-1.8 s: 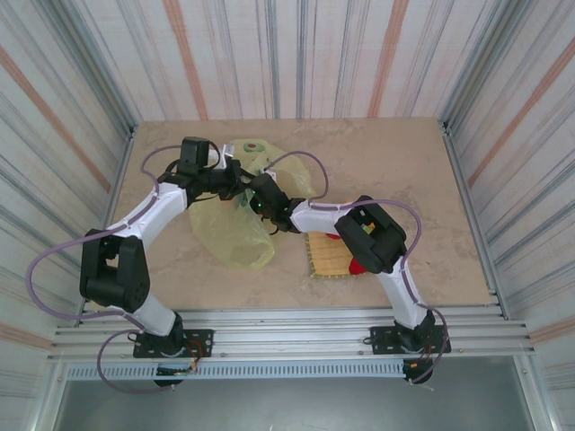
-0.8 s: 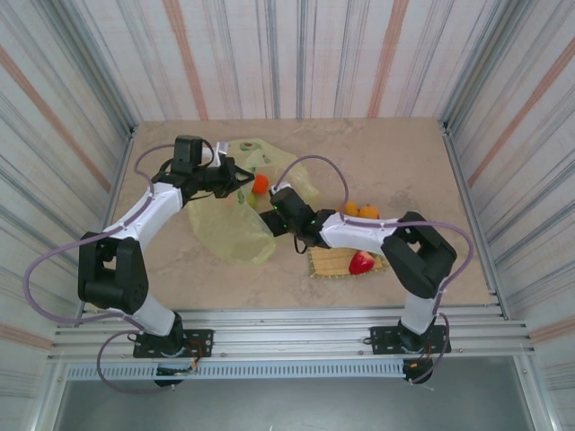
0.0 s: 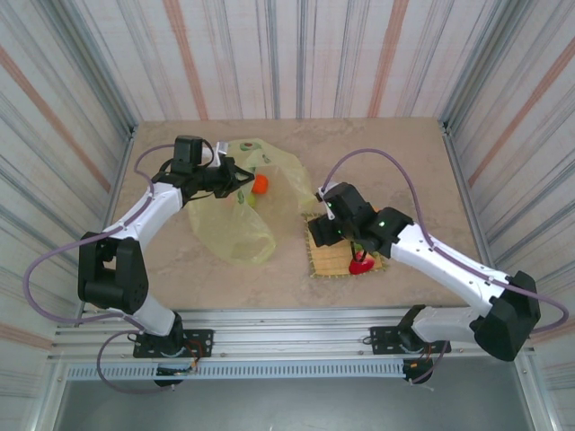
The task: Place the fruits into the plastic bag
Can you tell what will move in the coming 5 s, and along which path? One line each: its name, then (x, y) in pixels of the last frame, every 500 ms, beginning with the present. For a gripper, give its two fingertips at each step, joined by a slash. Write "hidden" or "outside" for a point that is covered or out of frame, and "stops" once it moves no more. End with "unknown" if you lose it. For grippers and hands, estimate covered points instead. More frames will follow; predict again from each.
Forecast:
round red apple: hidden (332, 232) (331, 232) (330, 233) (327, 233) (326, 233) hidden (280, 217) (259, 211) (242, 209) (233, 210)
robot's right gripper: (311, 228)/(339, 215) (323, 230)/(351, 221) (322, 232)/(347, 221) (317, 236)/(339, 225) (315, 234)/(338, 224) (317, 234)/(334, 225) (313, 226)/(330, 217) (273, 225)/(288, 215) (253, 217)/(268, 208) (234, 212)/(249, 208) (224, 207)/(242, 205)

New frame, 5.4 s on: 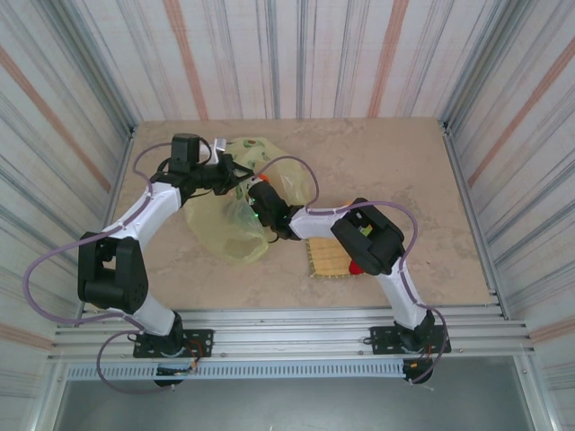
translucent yellow-green plastic bag: (244, 199) (244, 199) (244, 199) (244, 199) (245, 199) (246, 198) (248, 197) (258, 197) (261, 194) (254, 193) (256, 197)
red-orange tangerine: (260, 183) (259, 183) (259, 183) (259, 183) (261, 183) (264, 183) (267, 185) (273, 193) (269, 192) (252, 180) (252, 181)
yellow-green pear: hidden (246, 194) (246, 194) (246, 194) (249, 195) (253, 197) (258, 199) (272, 207) (276, 210) (265, 204) (265, 203)
small pink peach: (228, 194) (228, 194) (228, 194) (228, 194) (232, 195) (235, 197) (241, 199) (258, 206) (263, 206) (246, 194) (247, 193)
round red apple: (232, 211) (232, 213) (232, 213) (232, 213) (237, 214) (243, 215) (250, 217) (264, 222) (270, 221) (254, 222) (254, 221)
robot's left gripper: (252, 174)/(252, 173) (252, 174)/(253, 174) (252, 174)/(252, 174) (252, 174)/(252, 174) (252, 174)/(252, 174) (252, 174)/(252, 174) (252, 177)/(252, 176) (234, 161)/(235, 161) (234, 146)/(234, 146) (238, 160)/(238, 160) (250, 173)/(250, 173)
robot's right gripper: (225, 209)/(246, 207) (242, 218)/(266, 212) (267, 242)/(287, 230) (285, 231)/(305, 218) (292, 216)/(319, 206) (287, 206)/(297, 203) (300, 195)/(300, 195) (302, 188)/(302, 188) (287, 191)/(287, 191) (303, 194)/(303, 194) (308, 212)/(330, 205)

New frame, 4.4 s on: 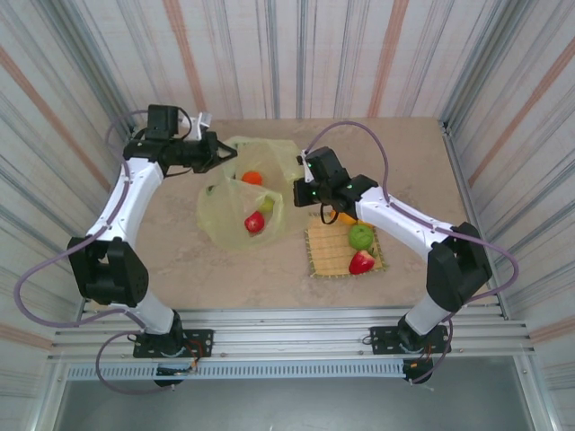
red strawberry-shaped fruit: (361, 262) (361, 262) (361, 262) (361, 262) (361, 262) (361, 262) hidden hidden (302, 216) (265, 214) (251, 230)
robot's left gripper: (236, 154)/(236, 154) (249, 171)/(250, 171) stops
robot's right gripper: (296, 190)/(296, 190) (308, 207)/(325, 202) (328, 230)/(358, 224) (351, 256)/(384, 258) (348, 254)/(377, 259) (352, 259)/(375, 263) (357, 257)/(378, 261) (346, 233)/(366, 235) (293, 220)/(311, 213) (257, 217)/(273, 208) (235, 215)/(251, 210)

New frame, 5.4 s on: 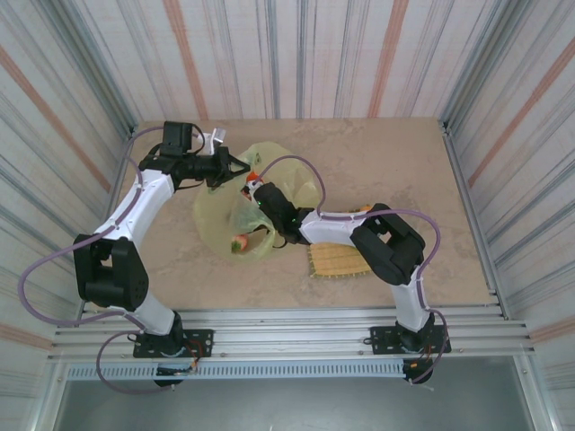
round green fruit: hidden (360, 238) hidden (360, 238) (360, 238) (360, 238) (360, 238) (361, 236) (362, 235) (354, 224) (325, 215)
round orange fruit with red blush: (367, 215) (367, 215) (367, 215) hidden hidden hidden hidden hidden hidden hidden (352, 245)
robot's right gripper: (228, 218)/(247, 212) (236, 218)/(255, 212) (259, 226)/(278, 218) (284, 238)/(301, 226) (324, 223)/(347, 215) (343, 235)/(376, 232) (343, 241)/(374, 238) (348, 240)/(374, 239) (350, 239)/(372, 238) (354, 226)/(376, 226) (310, 225)/(329, 217)

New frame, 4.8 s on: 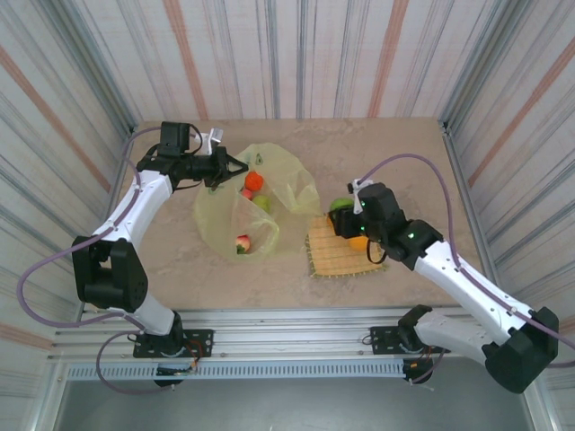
round green fruit: (341, 209) (300, 223) (273, 220) (246, 217) (231, 215) (226, 217) (220, 223) stops
round orange fruit with red blush: (358, 239) (342, 254) stops
robot's right gripper: (331, 215)/(352, 211) (291, 232)/(309, 222) (256, 233)/(272, 222) (237, 220)/(254, 211) (222, 219)/(238, 212) (219, 220)/(238, 213) (223, 217)/(243, 210) (239, 221)/(258, 213) (258, 227)/(278, 218) (268, 237)/(285, 225) (297, 235)/(315, 223)

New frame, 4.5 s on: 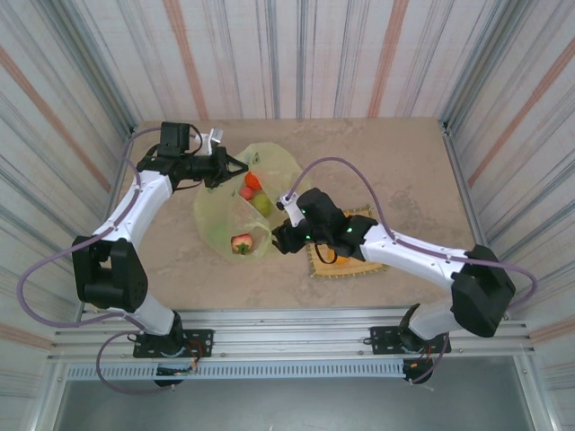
round orange fruit with red blush: (340, 253) (340, 253) (340, 253) (340, 253) (340, 252) (340, 251) hidden (296, 232) (269, 220) (258, 209) (247, 201)
robot's right gripper: (269, 237)/(285, 225) (297, 235)/(316, 223) (326, 243)/(357, 239) (326, 250)/(357, 247) (326, 251)/(351, 249) (330, 253)/(350, 251) (327, 239)/(346, 236) (288, 239)/(305, 229) (260, 232)/(275, 222) (258, 214)/(275, 207) (239, 205)/(256, 201)

